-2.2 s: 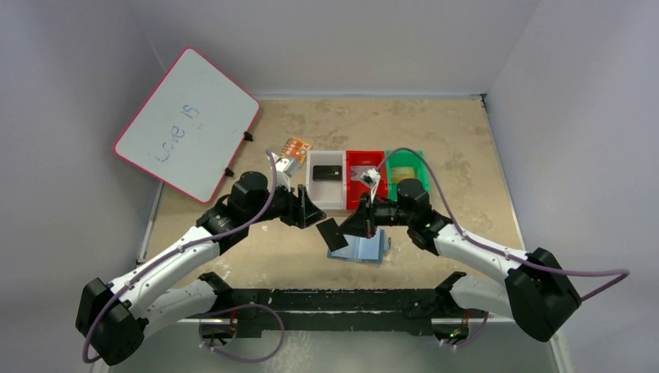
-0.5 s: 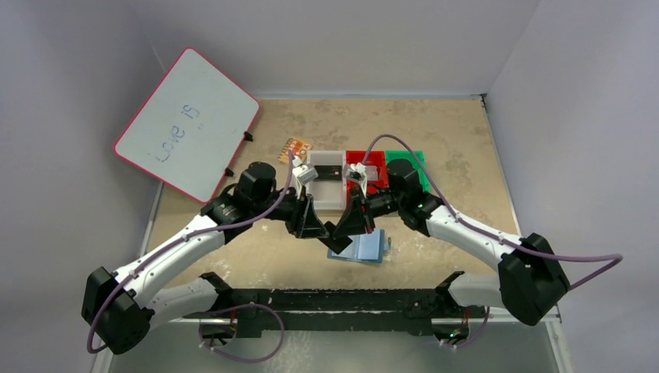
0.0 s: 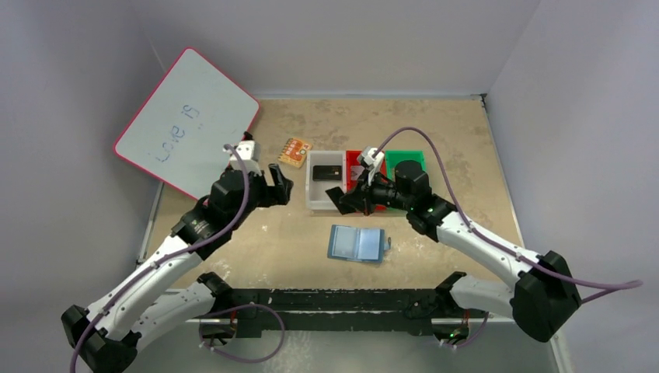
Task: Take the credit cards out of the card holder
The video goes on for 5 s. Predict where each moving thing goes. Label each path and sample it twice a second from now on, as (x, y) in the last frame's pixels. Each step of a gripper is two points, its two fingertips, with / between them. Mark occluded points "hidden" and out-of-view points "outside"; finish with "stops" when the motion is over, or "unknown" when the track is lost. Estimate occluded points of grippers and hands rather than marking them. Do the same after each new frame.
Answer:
black credit card: (340, 200) (341, 167) (328, 170) (324, 176) hidden hidden hidden hidden hidden (326, 172) (326, 173)
robot's left gripper: (266, 182)/(292, 182) (209, 185)/(238, 171) (195, 191)/(225, 174) (190, 194)/(220, 176) (182, 196)/(213, 177) stops
robot's right gripper: (340, 198)/(340, 198) (345, 160)/(345, 160) (328, 166)/(328, 166) (326, 168)/(326, 168) (326, 169)/(326, 169) (326, 168)/(326, 167) (325, 169)/(326, 164) (327, 174)/(328, 165) (323, 176)/(325, 165) (318, 167)/(322, 165) (322, 182)/(325, 181)

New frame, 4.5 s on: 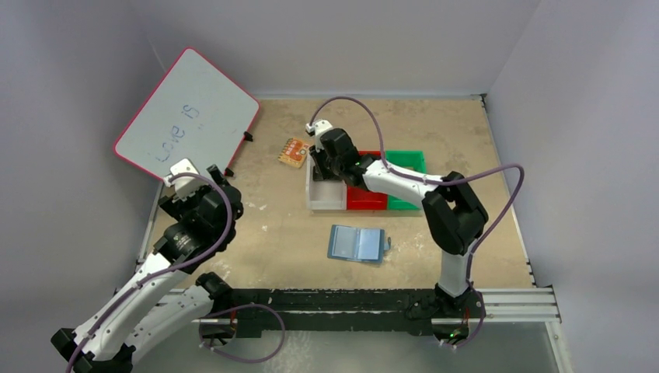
robot's left gripper: (182, 196)/(213, 176) (183, 196)/(214, 176) (186, 195)/(217, 177) (186, 195)/(217, 177) (186, 195)/(217, 177) (186, 195)/(218, 177) (188, 195)/(219, 177) (190, 195)/(221, 177) (194, 194)/(225, 178) (250, 191)/(278, 184) (313, 220)/(335, 221)
robot's right gripper: (318, 168)/(321, 166) (322, 181)/(325, 181) (324, 179)/(327, 178) (323, 183)/(326, 183) (325, 178)/(329, 178) (320, 168)/(331, 167) (333, 220)/(349, 219) (339, 233)/(354, 233) (345, 233)/(351, 234) (344, 236)/(346, 236) (353, 235)/(359, 237)

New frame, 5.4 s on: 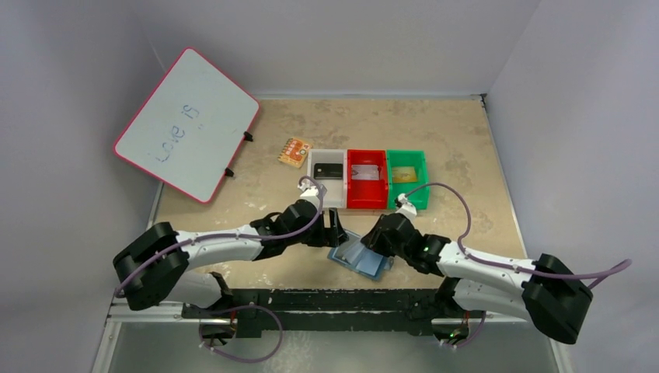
blue card holder: (359, 256) (361, 259) (363, 259) (364, 260) (366, 260) (367, 260) (365, 258) (358, 256) (351, 250) (345, 244) (346, 245)
second black credit card: (347, 248) (350, 251) hidden hidden hidden hidden hidden (348, 247) (340, 246) (333, 246) (334, 247)
robot's left gripper: (327, 236)/(348, 237) (349, 240)/(368, 244) (353, 246)/(370, 251) (361, 250)/(373, 253) (367, 264)/(379, 268) (364, 264)/(378, 268) (348, 252)/(364, 258) (303, 222)/(324, 221) (291, 223)/(311, 220) (273, 221)/(294, 214) (269, 221)/(290, 213)
robot's right gripper: (362, 240)/(367, 242) (367, 243)/(373, 246) (369, 245)/(378, 250) (370, 243)/(379, 248) (377, 240)/(385, 246) (370, 239)/(375, 243) (370, 253)/(376, 257) (358, 249)/(365, 253) (339, 237)/(348, 238) (332, 234)/(347, 231) (331, 242)/(348, 238)

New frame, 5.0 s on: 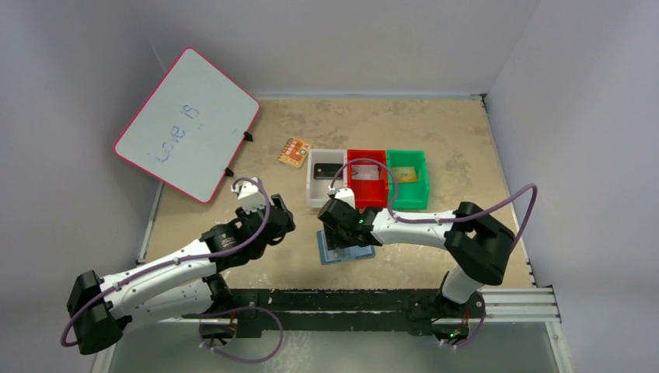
robot's left gripper: (269, 221)/(290, 213) (269, 220)/(290, 213) (273, 221)/(294, 214) (304, 222)/(323, 217) (327, 227)/(344, 220) (343, 228)/(355, 221) (349, 233)/(360, 225) (356, 240)/(368, 233) (337, 225)/(354, 218) (314, 231)/(332, 226) (319, 238)/(335, 234)
robot's right gripper: (331, 242)/(348, 238) (327, 244)/(344, 240) (331, 243)/(339, 241) (332, 242)/(340, 242) (336, 242)/(344, 244) (337, 243)/(347, 245) (341, 243)/(354, 246) (361, 237)/(366, 238) (355, 246)/(359, 247) (343, 244)/(349, 244) (342, 250)/(345, 250)

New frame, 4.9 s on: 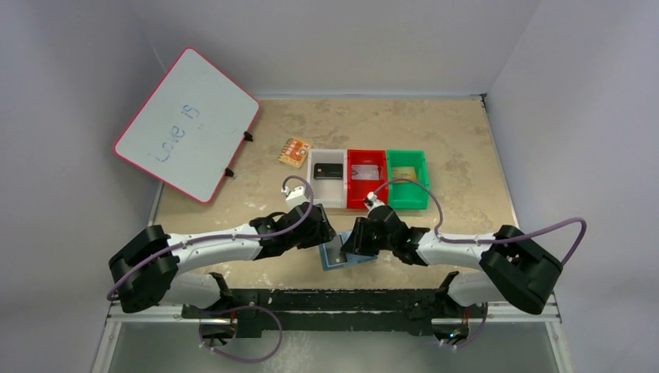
robot's left gripper: (318, 237)/(334, 233) (319, 241)/(333, 238) (318, 237)/(332, 234) (320, 245)/(332, 243) (323, 248)/(328, 247) (321, 246)/(323, 246) (323, 244)/(324, 244) (320, 243)/(325, 242) (331, 244)/(335, 244) (328, 244)/(329, 244) (328, 244)/(329, 244)

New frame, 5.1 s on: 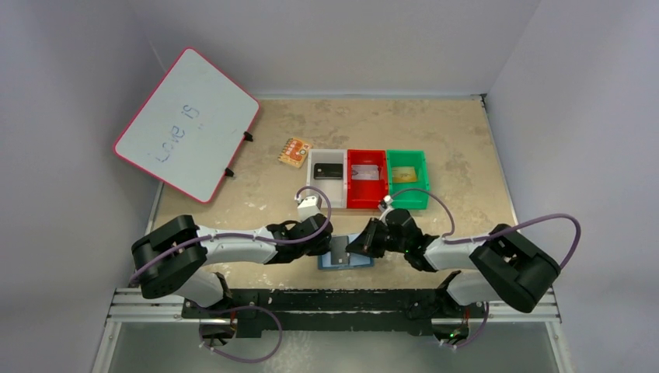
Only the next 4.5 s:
second black credit card: (340, 250) (340, 250) (343, 250) (344, 249) (348, 239) (356, 222) (364, 205) hidden hidden hidden
robot's left gripper: (328, 244)/(329, 244) (327, 244)/(329, 244) (327, 244)/(329, 244) (324, 244)/(327, 244) (327, 245)/(330, 245) (328, 243)/(329, 243) (313, 238)/(322, 238) (255, 203)/(277, 194) (233, 204)/(255, 194) (230, 204)/(252, 193)
robot's right gripper: (346, 247)/(347, 248) (348, 249)/(348, 249) (351, 248)/(351, 248) (351, 246)/(354, 248) (349, 245)/(350, 246) (352, 244)/(352, 244) (368, 212)/(368, 212) (341, 152)/(341, 152) (328, 159)/(328, 159) (327, 165)/(327, 163)

